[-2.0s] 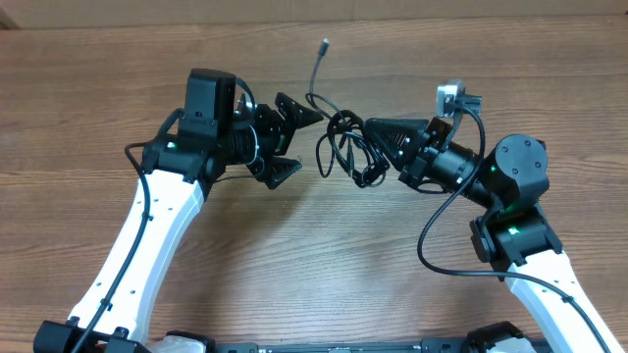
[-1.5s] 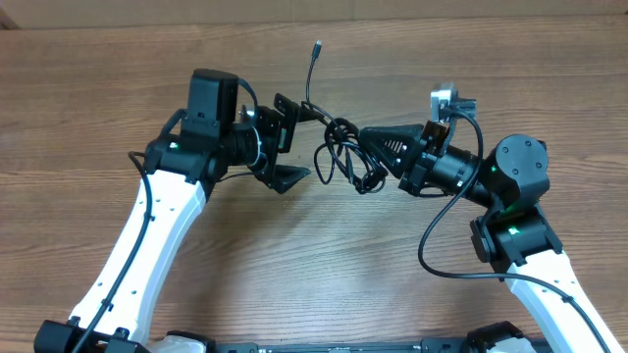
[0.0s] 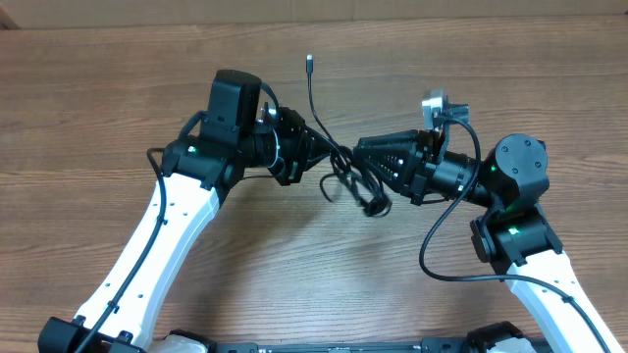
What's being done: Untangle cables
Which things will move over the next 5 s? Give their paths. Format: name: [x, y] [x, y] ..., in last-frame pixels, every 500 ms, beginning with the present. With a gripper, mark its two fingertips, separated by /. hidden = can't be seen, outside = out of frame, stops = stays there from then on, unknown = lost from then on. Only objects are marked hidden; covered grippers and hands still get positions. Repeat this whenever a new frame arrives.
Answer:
tangled black cable bundle: [355, 174] [348, 174] [303, 169] [312, 173] [323, 176] [326, 179] [327, 181] [332, 186] [337, 188] [340, 185] [319, 188]
robot's left gripper: [335, 146]/[335, 146] [333, 142]/[334, 141] [288, 141]/[288, 141] [298, 145]/[298, 145] [312, 151]/[312, 151] [313, 152]/[313, 152] [304, 158]/[304, 158] [299, 162]/[300, 162] [294, 172]/[295, 171] stops
robot's right gripper: [358, 150]/[361, 143] [357, 155]/[363, 146] [361, 170]/[373, 159] [352, 191]/[364, 171] [354, 188]/[360, 177] [356, 183]/[357, 183] [353, 176]/[353, 176] [352, 168]/[352, 168] [353, 154]/[353, 154] [362, 143]/[362, 142] [386, 138]/[390, 137]

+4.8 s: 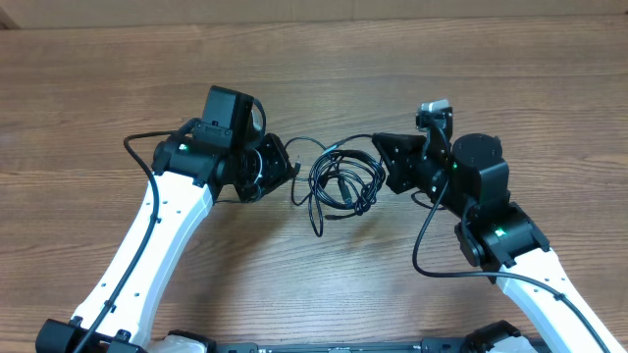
tangled black cable bundle: [341, 182] [297, 196] [296, 203] [278, 222] [274, 227] [274, 227] [274, 226] [274, 225] [276, 222] [278, 219] [283, 213]
robot's left gripper: [292, 173]/[292, 173] [289, 173]/[290, 173] [288, 172]/[292, 170] [265, 191]/[305, 164] [231, 206]/[271, 178] [237, 224]/[267, 199] [245, 221]/[264, 205] [249, 217]/[259, 209] [248, 216]/[257, 209] [251, 214]/[257, 209] [254, 212]/[255, 212]
robot's right gripper: [379, 137]/[380, 137] [368, 141]/[406, 135] [358, 171]/[394, 157] [359, 180]/[396, 168] [359, 183]/[397, 171] [359, 185]/[397, 173] stops

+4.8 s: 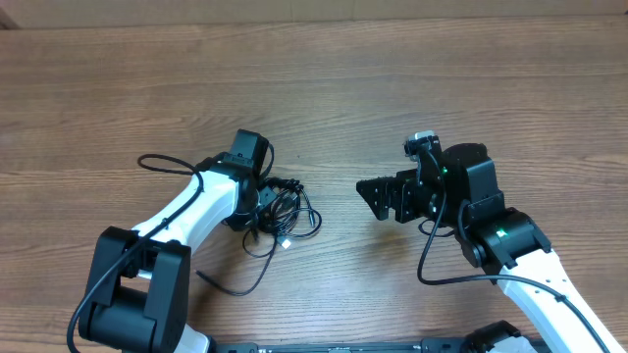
tangled black cable bundle: [280, 217] [287, 206] [294, 196] [319, 191] [328, 194] [314, 202] [315, 202] stops
robot's left gripper: [254, 212]/[255, 212] [256, 217]/[256, 217] [273, 175]/[273, 175] [308, 163]/[309, 162] [328, 154]/[328, 154] [305, 183]/[305, 183] [258, 217]/[270, 206] [270, 235]/[291, 215] [294, 233]/[310, 218] [297, 227]/[302, 221] [282, 229]/[293, 216]
robot's right gripper: [361, 187]/[396, 176] [361, 187]/[395, 176] [343, 194]/[367, 175] [341, 201]/[362, 181] [346, 199]/[370, 182] stops

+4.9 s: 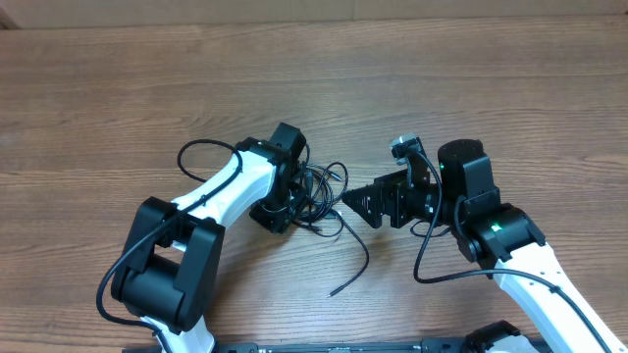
tangled black cable bundle: [318, 201] [322, 195] [327, 185] [327, 185] [327, 185] [327, 185] [328, 186] [328, 188] [334, 186] [356, 171] [374, 149]
robot's left gripper: [284, 229]/[293, 217] [289, 220]/[299, 206] [297, 214]/[306, 201] [285, 209]/[297, 190] [293, 211]/[307, 194] [295, 206]/[304, 196] [297, 203]/[301, 199] [301, 202]/[301, 201] [310, 201]/[310, 201] [333, 175]/[333, 174] [355, 152]/[355, 151]

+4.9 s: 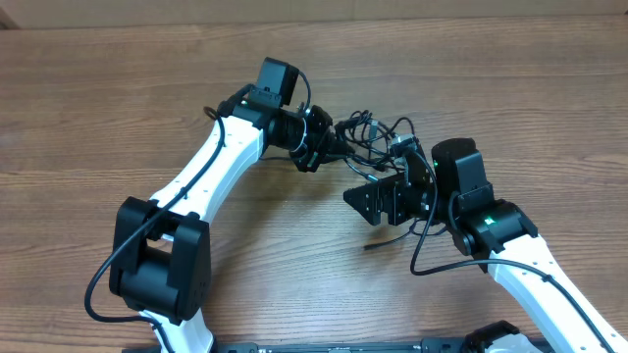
tangled black cable bundle: [375, 148] [367, 155] [363, 156] [373, 145] [370, 138] [354, 139] [354, 145] stops
robot's left gripper: [354, 152]/[354, 152] [341, 162]/[341, 161] [354, 164]/[354, 164] [372, 153]/[372, 153] [374, 152]/[374, 152] [347, 144]/[347, 144] [357, 147]/[357, 147] [358, 147]/[358, 146] [356, 146]/[356, 145] [351, 146]/[352, 146] [355, 150]/[355, 150]
robot's right gripper: [348, 196]/[377, 183] [344, 193]/[372, 178] [342, 190]/[369, 175] [342, 190]/[369, 175] [343, 191]/[369, 175] [339, 183]/[363, 164] [339, 173]/[365, 153] [342, 176]/[368, 158] [349, 175]/[374, 158] [357, 163]/[385, 148] [369, 151]/[403, 139]

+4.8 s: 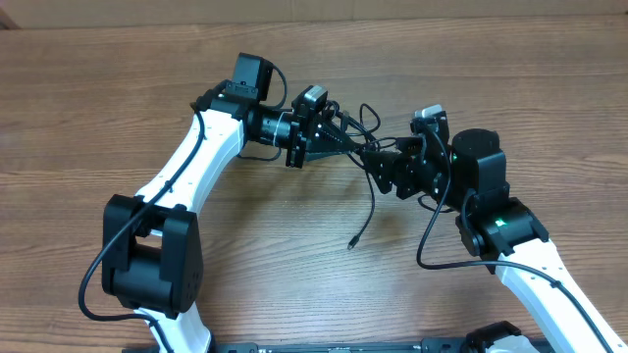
tangled black cable bundle: [355, 138] [357, 153] [358, 167] [345, 163] [332, 154] [319, 146] [297, 156] [274, 171] [263, 168] stops
robot's left gripper: [353, 146]/[354, 145] [371, 163]/[371, 163] [367, 159]/[368, 158] [361, 148]/[361, 148] [341, 133]/[341, 132] [334, 132]/[334, 131] [269, 193]/[289, 185] [239, 196]/[270, 186] [216, 176]/[253, 156] [249, 171]/[290, 157] [235, 151]/[269, 127]
robot's right gripper: [366, 154]/[397, 142] [374, 147]/[411, 136] [372, 157]/[406, 146] [356, 179]/[386, 166] [336, 201]/[361, 184] [345, 190]/[374, 176] stops

